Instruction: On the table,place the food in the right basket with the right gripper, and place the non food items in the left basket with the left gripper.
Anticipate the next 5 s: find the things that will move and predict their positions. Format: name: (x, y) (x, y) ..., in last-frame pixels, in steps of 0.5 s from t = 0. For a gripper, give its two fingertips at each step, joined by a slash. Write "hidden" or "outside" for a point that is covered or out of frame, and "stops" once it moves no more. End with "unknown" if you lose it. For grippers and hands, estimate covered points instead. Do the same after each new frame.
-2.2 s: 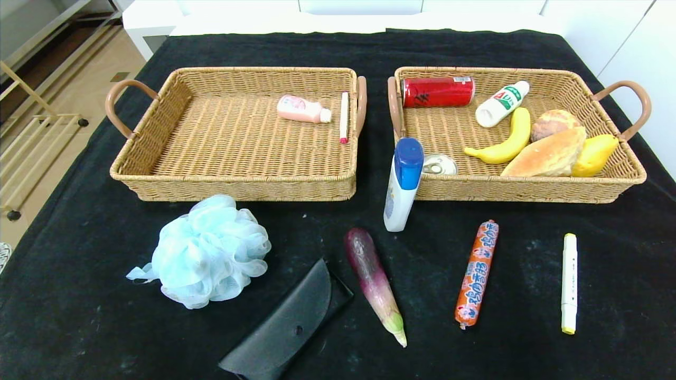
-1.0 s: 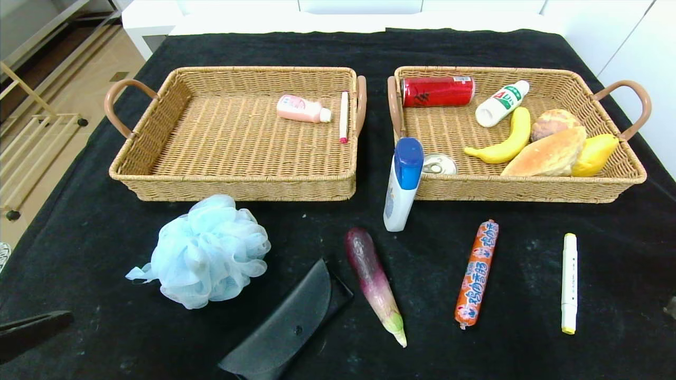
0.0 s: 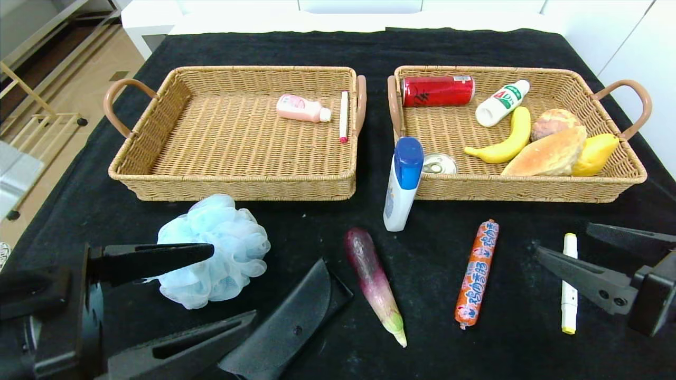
left gripper: (214, 249)/(257, 313) (210, 249)/(253, 310) (206, 248)/(250, 306) (203, 246)/(247, 306) (201, 246)/(245, 307) (201, 245)/(244, 306) (200, 245)/(243, 306) (199, 246)/(242, 307) (197, 246)/(239, 310) stops
right gripper: (536, 251)/(586, 228) (538, 250)/(591, 230) (540, 248)/(597, 231) (528, 244)/(591, 230) (511, 257)/(573, 243) (481, 232)/(537, 226) (456, 241)/(511, 239) (448, 246)/(504, 248) (445, 252)/(501, 257) (444, 255)/(499, 263) (453, 259)/(497, 265)

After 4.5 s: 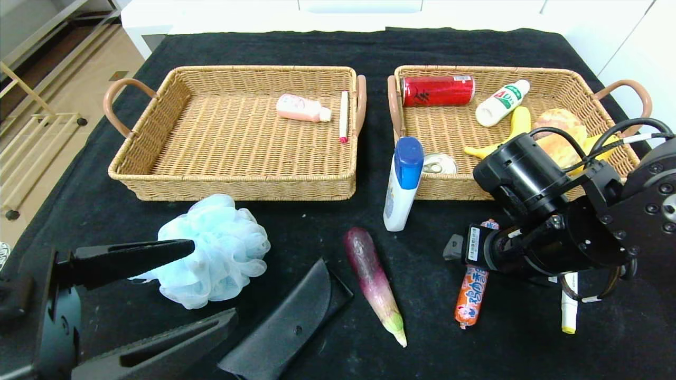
orange wrapped sausage: (477, 273) (478, 274) (479, 275) (480, 275) (489, 267) (505, 243) (516, 191) (520, 133) (513, 103) (492, 104) (457, 133)
right gripper: (444, 254)/(500, 263) (453, 258)/(497, 265) (462, 262)/(495, 267) (470, 266)/(492, 269) (477, 256)/(500, 260) (489, 230)/(517, 234) (501, 178)/(528, 182) (506, 124)/(532, 129) (499, 99)/(524, 103) (486, 94)/(517, 100) (477, 105)/(525, 109)

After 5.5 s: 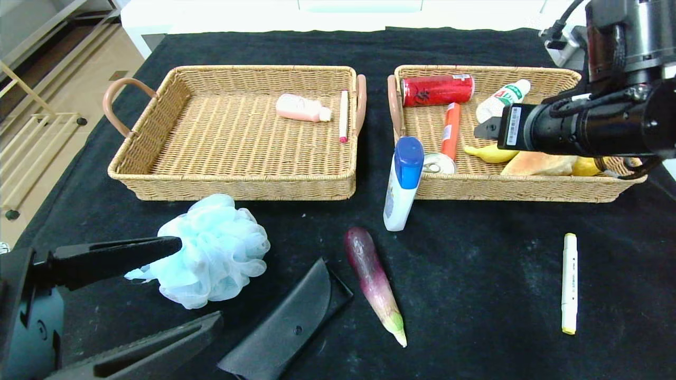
white shampoo bottle with blue cap: (402, 184) (402, 184) (402, 184) (402, 184) (402, 184) (402, 184) (403, 183) (406, 183) (407, 183) (408, 163) (398, 119)
left gripper: (183, 243)/(222, 313) (178, 236)/(223, 303) (173, 229)/(218, 294) (171, 228)/(215, 292) (170, 227)/(214, 292) (170, 228)/(214, 294) (170, 228)/(213, 294) stops
right gripper: (474, 132)/(525, 131) (473, 211)/(532, 204) (433, 243)/(497, 226) (393, 270)/(458, 245) (371, 226)/(437, 214) (372, 191)/(433, 189) (374, 179)/(426, 177) (386, 181)/(419, 178) (388, 183)/(419, 179) (386, 166)/(423, 161) (371, 125)/(416, 121)

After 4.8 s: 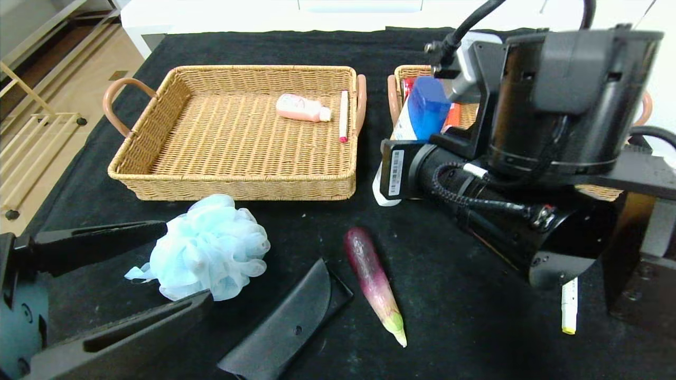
white shampoo bottle with blue cap: (410, 138) (378, 97) (350, 80) (337, 83) (333, 94) (331, 105) (333, 126) (335, 147) (336, 155) stops
right gripper: (383, 144)/(427, 138) (350, 103)/(395, 100) (324, 86)/(365, 84) (315, 88)/(353, 87) (311, 100)/(348, 99) (309, 110)/(346, 109) (302, 111)/(349, 109) (296, 112)/(353, 110) (303, 118)/(363, 114) (316, 127)/(377, 121) (345, 164)/(413, 144)

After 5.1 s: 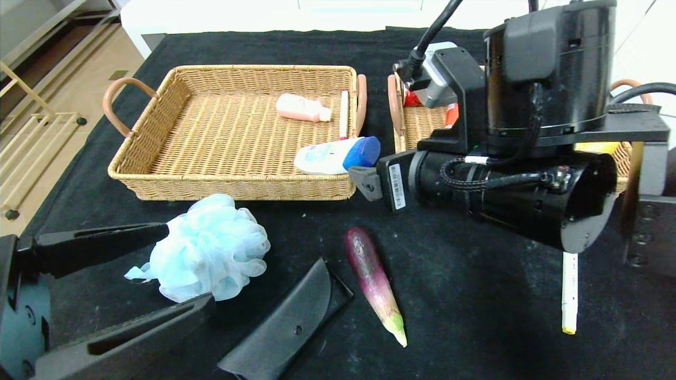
white shampoo bottle with blue cap: (337, 156) (337, 156) (336, 157) (332, 157) (325, 156) stops
purple eggplant: (374, 283) (374, 283) (374, 283) (374, 283) (374, 283) (374, 283) (374, 283) (377, 281) (380, 280) (381, 279) (387, 271)
right gripper: (350, 170)/(418, 148) (365, 220)/(430, 189) (366, 255)/(425, 224) (351, 260)/(404, 239) (343, 265)/(396, 246) (339, 270)/(392, 252) (337, 273)/(390, 255) (349, 274)/(387, 260) (361, 275)/(384, 264) (362, 275)/(385, 263) (367, 265)/(391, 254)

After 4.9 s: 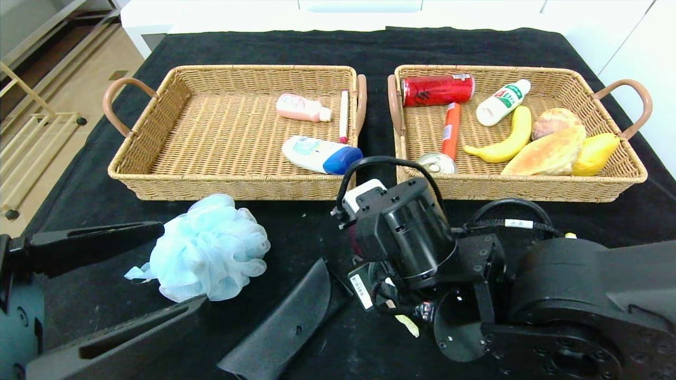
purple eggplant: (382, 275) (418, 242) (466, 192) (492, 123) (495, 105) (491, 105) (481, 118) (472, 130) (468, 136) stops
right gripper: (363, 271)/(387, 260) (390, 225)/(423, 218) (438, 173)/(473, 169) (469, 105)/(505, 102) (477, 91)/(508, 90) (474, 93)/(505, 93) (467, 95)/(504, 96) (460, 97)/(504, 98) (461, 103)/(508, 103) (478, 120)/(527, 118) (520, 154)/(571, 148)

